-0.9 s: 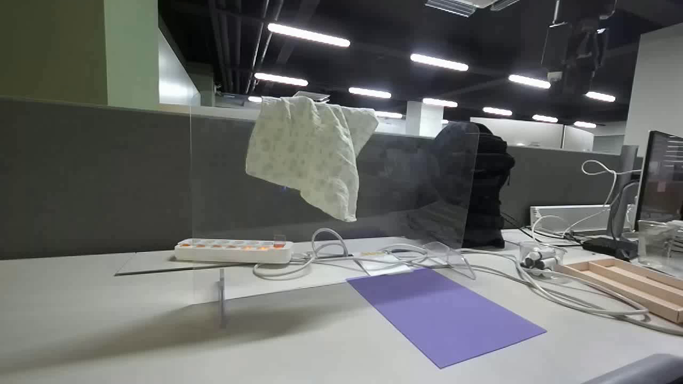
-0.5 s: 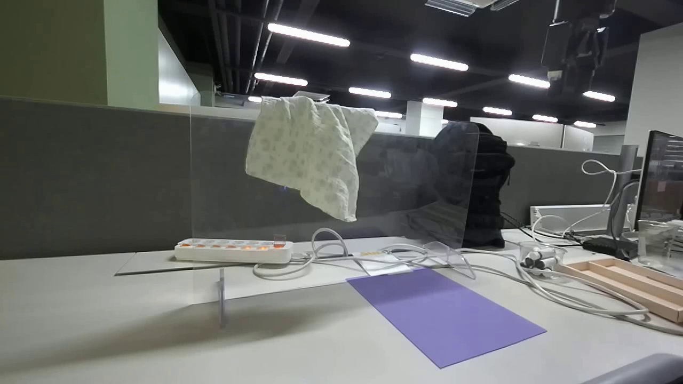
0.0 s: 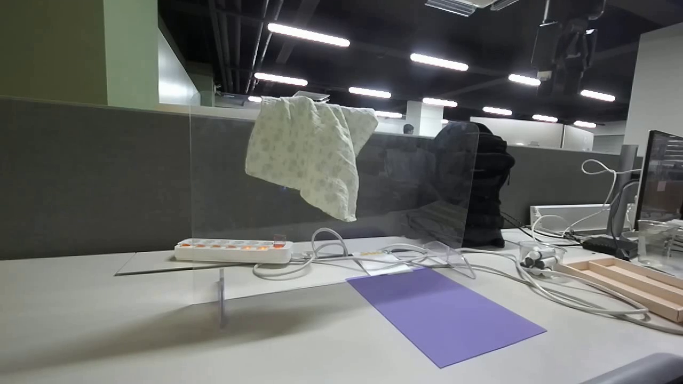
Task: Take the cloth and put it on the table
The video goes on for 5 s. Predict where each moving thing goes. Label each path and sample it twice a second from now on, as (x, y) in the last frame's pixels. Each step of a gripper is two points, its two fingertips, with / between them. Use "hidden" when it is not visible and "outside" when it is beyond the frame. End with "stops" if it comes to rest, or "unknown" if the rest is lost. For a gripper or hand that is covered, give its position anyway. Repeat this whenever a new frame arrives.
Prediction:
white patterned cloth: (311, 151) (311, 151) (311, 151) (311, 151) (310, 152) (310, 152) (310, 152) (309, 154) (318, 172) (374, 243) (434, 310)
black robot gripper: (542, 91)/(572, 94) (450, 105)/(482, 100) (403, 118)/(436, 113) (379, 129)/(412, 128) (359, 138)/(390, 140) (347, 139)/(374, 141) (335, 140)/(358, 142) (334, 146)/(348, 145) (349, 163)/(356, 160) (395, 200)/(403, 197) (422, 217)/(438, 216)

